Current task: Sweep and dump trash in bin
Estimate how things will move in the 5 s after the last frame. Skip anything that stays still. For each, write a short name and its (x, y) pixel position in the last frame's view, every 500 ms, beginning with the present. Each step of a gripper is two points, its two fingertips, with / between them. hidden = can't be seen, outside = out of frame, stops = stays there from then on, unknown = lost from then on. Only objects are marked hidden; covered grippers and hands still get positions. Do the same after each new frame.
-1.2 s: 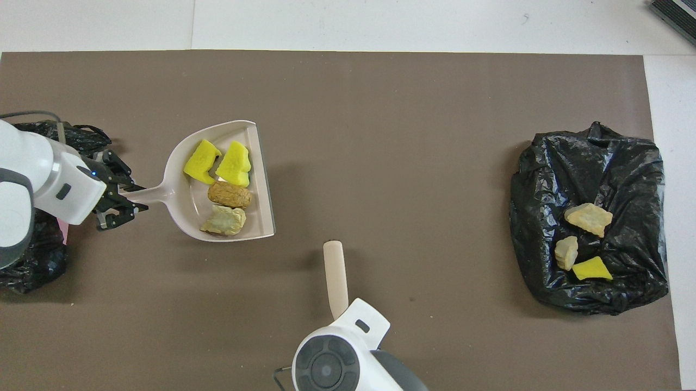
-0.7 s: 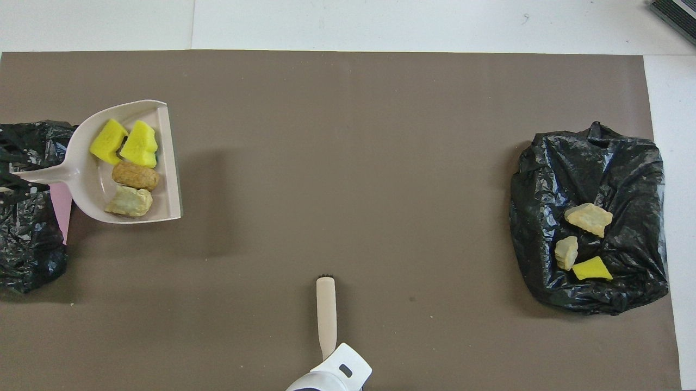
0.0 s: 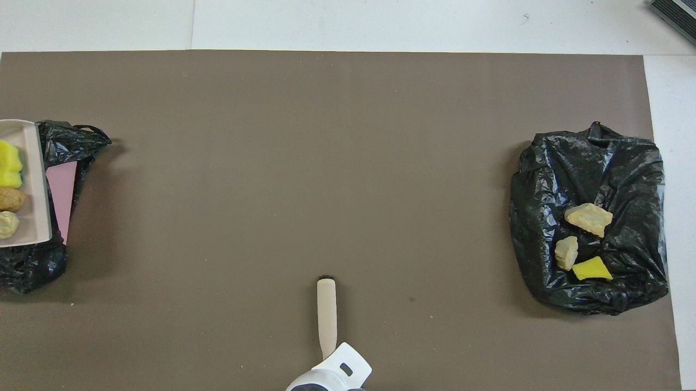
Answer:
beige dustpan: (2, 184) hidden hidden hidden hidden hidden (76, 164) (151, 148) (214, 141) (259, 138) (289, 141)
brown lump: (7, 199) hidden hidden (30, 178) (32, 177) (32, 177) (32, 177) (32, 177) hidden hidden (32, 177)
robot's left gripper: outside outside outside outside outside outside outside (83, 197)/(71, 185) (184, 207)/(168, 201) (240, 195)/(224, 193) (300, 188)/(286, 188)
robot's right gripper: (337, 384)/(322, 385) (345, 376)/(312, 377) (373, 308)/(328, 304) (444, 225)/(394, 216) (534, 196)/(475, 187) (571, 188)/(511, 178) (591, 185)/(530, 175) (615, 186)/(553, 179) (623, 187)/(561, 181) (631, 187)/(569, 180) (634, 186)/(572, 179)

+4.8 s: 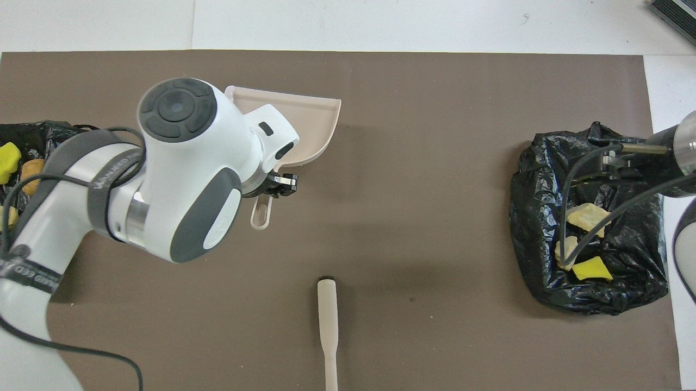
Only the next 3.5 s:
beige dustpan: (280, 136) (301, 148) (314, 155) stops
robot's left gripper: (277, 190)/(262, 189) (312, 197)/(299, 197) (322, 191)/(289, 192) (260, 149)/(215, 157) (165, 145)/(115, 147) (94, 161)/(39, 159) (85, 176)/(29, 172) (70, 192)/(10, 186)

